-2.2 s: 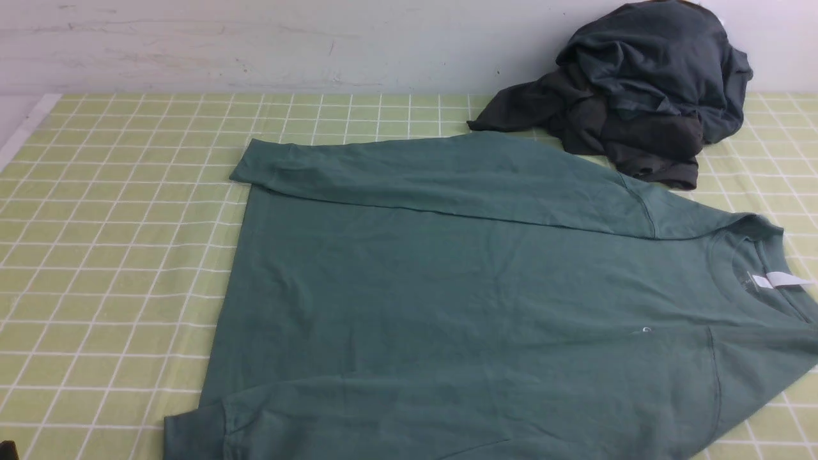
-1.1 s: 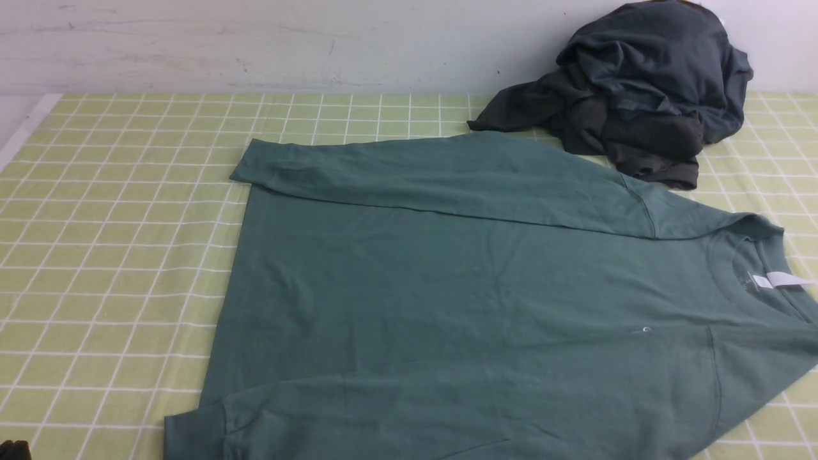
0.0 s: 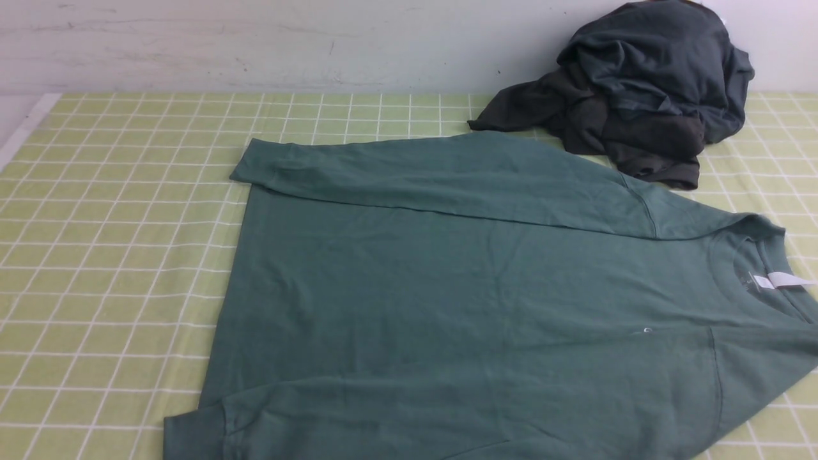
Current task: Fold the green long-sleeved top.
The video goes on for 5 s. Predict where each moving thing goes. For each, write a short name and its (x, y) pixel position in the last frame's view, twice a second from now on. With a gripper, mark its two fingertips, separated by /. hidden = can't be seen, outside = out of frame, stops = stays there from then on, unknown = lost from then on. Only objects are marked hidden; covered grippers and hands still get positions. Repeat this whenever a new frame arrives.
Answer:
robot's left gripper: outside outside (166, 392)/(181, 392) (164, 427)/(187, 424) (186, 376)/(187, 376) (191, 202)/(192, 202) (223, 183)/(247, 184) (245, 165)/(277, 165) (262, 139)/(265, 140) (213, 257)/(217, 258) (184, 304)/(217, 312)
robot's right gripper: outside outside (748, 360)/(748, 360) (731, 347)/(731, 347) (728, 348)/(728, 348) (728, 348)/(728, 348) (728, 346)/(728, 346) (729, 344)/(729, 344) (728, 344)/(728, 344) (724, 346)/(724, 346) (718, 360)/(718, 360)

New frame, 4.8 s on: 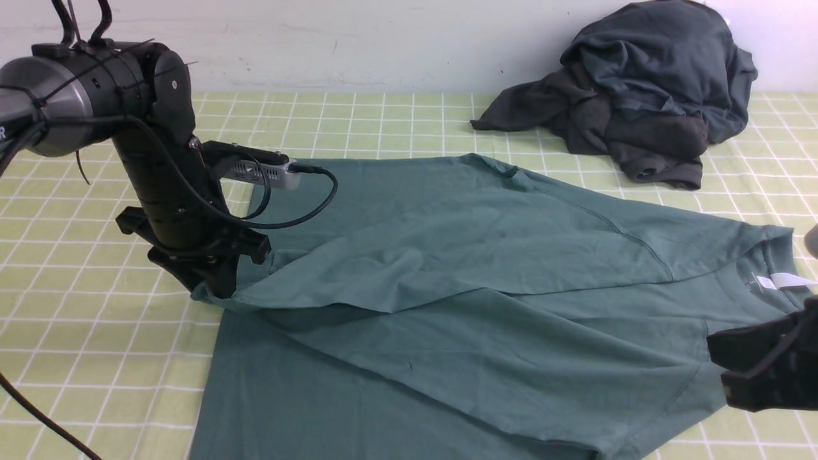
green long-sleeved top: (479, 317) (479, 317) (479, 317) (479, 317) (476, 317) (474, 316) (473, 294) (474, 259) (476, 224) stops
robot's left gripper: (206, 289)/(225, 294) (181, 427)/(211, 450) outside (222, 453)/(222, 454) outside outside outside (233, 169)/(233, 169) (268, 144)/(273, 145) (257, 142)/(292, 146) (341, 168)/(343, 168)
robot's right gripper: (719, 348)/(719, 348) (711, 365)/(711, 365) (700, 364)/(700, 364) (668, 357)/(668, 357) (715, 406)/(707, 372) (724, 398)/(714, 380) (740, 387)/(740, 386) (693, 190)/(694, 189) (642, 180)/(646, 176) (579, 169)/(591, 164) (521, 152)/(523, 152)

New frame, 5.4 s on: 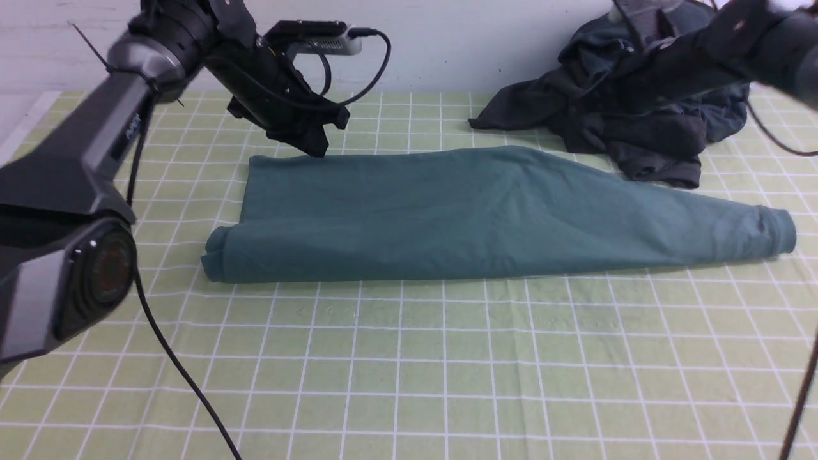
green long-sleeved top: (478, 218) (478, 218) (506, 216) (534, 213) (488, 216) (449, 222) stops
robot's left gripper: (321, 149)/(321, 149) (306, 224)/(306, 224) (209, 167)/(209, 167) (104, 437)/(104, 437) (124, 395)/(124, 395) stops
robot's right gripper: (581, 119)/(594, 115) (771, 258)/(802, 263) (749, 252)/(783, 263) outside (556, 37)/(560, 37) (337, 187)/(351, 181) (329, 222)/(341, 218) (336, 65)/(346, 60) outside outside outside

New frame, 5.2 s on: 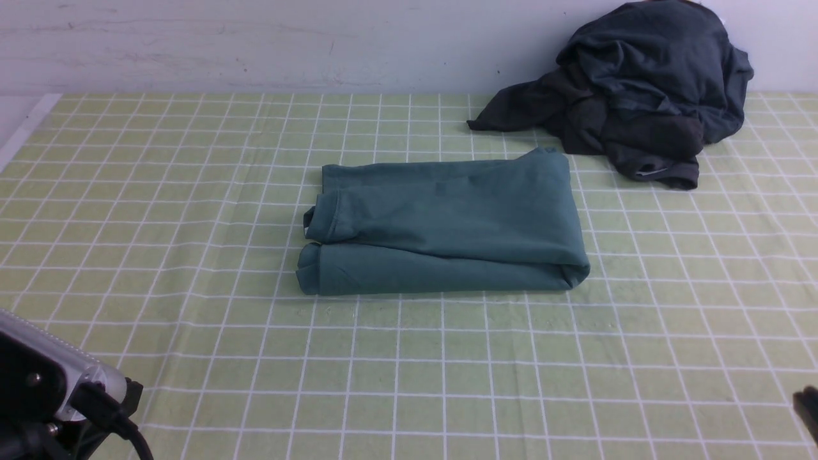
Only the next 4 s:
robot's left gripper: (129, 395)/(130, 395) (131, 395)/(131, 395) (132, 395)/(132, 395) (126, 409)/(126, 409) (36, 423)/(37, 423) outside stops
robot's right gripper: (812, 392)/(812, 392) outside stops

